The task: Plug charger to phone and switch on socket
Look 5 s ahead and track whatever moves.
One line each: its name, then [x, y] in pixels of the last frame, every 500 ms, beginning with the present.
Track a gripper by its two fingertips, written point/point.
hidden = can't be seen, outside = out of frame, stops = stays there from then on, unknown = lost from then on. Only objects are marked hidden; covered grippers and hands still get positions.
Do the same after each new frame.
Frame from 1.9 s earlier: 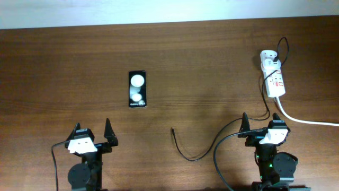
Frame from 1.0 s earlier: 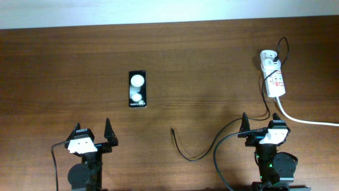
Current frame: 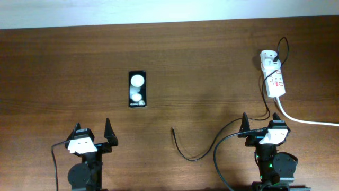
robot's left gripper: [80, 125]/[107, 120] [80, 125]/[107, 120] [89, 122]/[116, 122] [83, 108]/[113, 110] [91, 68]/[118, 71] [125, 65]/[150, 70] [141, 73]/[147, 74] [125, 67]/[151, 67] [124, 75]/[149, 75] [128, 91]/[151, 90] [124, 90]/[146, 88]

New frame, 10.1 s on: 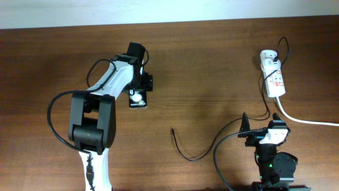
black smartphone: [138, 89] [138, 90] [138, 90] [140, 91] [144, 90] [148, 88] [156, 82] [167, 72] [174, 66] stops
robot's left gripper: [129, 90]/[149, 90] [131, 90]/[148, 90] [131, 90]/[147, 90] [132, 92]/[148, 92] [132, 90]/[149, 89] [133, 88]/[150, 88] [169, 84]/[180, 77] [172, 72]/[174, 55] stops

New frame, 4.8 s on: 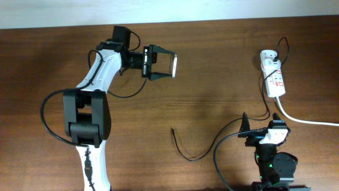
black smartphone: [174, 66] [173, 67] [171, 62] [171, 59] [178, 58] [191, 59] [206, 60] [209, 61] [209, 61] [210, 56] [198, 44]
robot's left gripper: [172, 73]/[174, 54] [171, 74]/[174, 55] [169, 70]/[172, 52] [168, 66]/[172, 49] [169, 65]/[173, 48] [192, 68]/[197, 50] [200, 71]/[206, 54] [206, 72]/[212, 55] [206, 72]/[213, 51] [187, 64]/[193, 42] [178, 37]/[181, 17]
robot's right gripper: [245, 113]/[273, 114] [245, 113]/[273, 114] [244, 111]/[273, 109] [226, 83]/[248, 81] [188, 78]/[208, 72] [191, 72]/[212, 70] [198, 69]/[218, 70] [206, 70]/[211, 71] [211, 70]/[211, 70] [218, 64]/[219, 64] [195, 45]/[195, 45]

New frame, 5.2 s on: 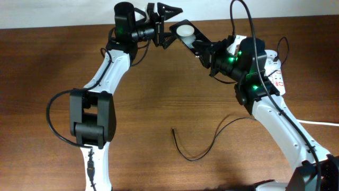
black smartphone: [191, 39] [190, 39] [194, 38] [193, 37] [167, 42] [140, 45] [138, 42] [136, 40] stops
robot's left gripper: [180, 33]/[181, 11] [186, 28]/[187, 15] [194, 23]/[194, 17] [194, 21]/[194, 20] [146, 17]/[146, 16] [148, 27]/[148, 27] [147, 27]/[147, 26] [139, 21]/[139, 20] stops
robot's right gripper: [194, 45]/[194, 45] [191, 44]/[191, 45] [193, 42]/[193, 42] [192, 34]/[192, 48] [192, 38]/[198, 55] [177, 124]/[200, 121] [172, 135]/[196, 129] [169, 139]/[189, 133] [169, 138]/[181, 134] [172, 135]/[176, 133] [165, 134]/[165, 134]

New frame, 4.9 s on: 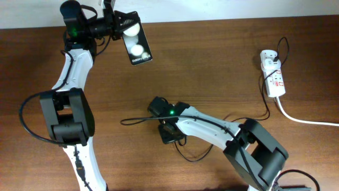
black smartphone: [136, 39] [131, 38] [148, 26] [155, 30] stops
black charger cable: [236, 120] [222, 98] [225, 91] stops
robot's left gripper: [139, 20]/[139, 20] [134, 20]/[134, 19] [148, 4]/[148, 4] [158, 9]/[158, 9] [162, 10]/[162, 10] [162, 10]/[161, 10] [161, 10]/[161, 9] [162, 11]/[162, 10] [159, 7]/[159, 6] stops
robot's right gripper: [172, 136]/[173, 136] [155, 102]/[155, 102] [165, 69]/[165, 69] [166, 64]/[166, 64] [166, 62]/[166, 62] [166, 62]/[166, 62] [167, 61]/[167, 61] stops

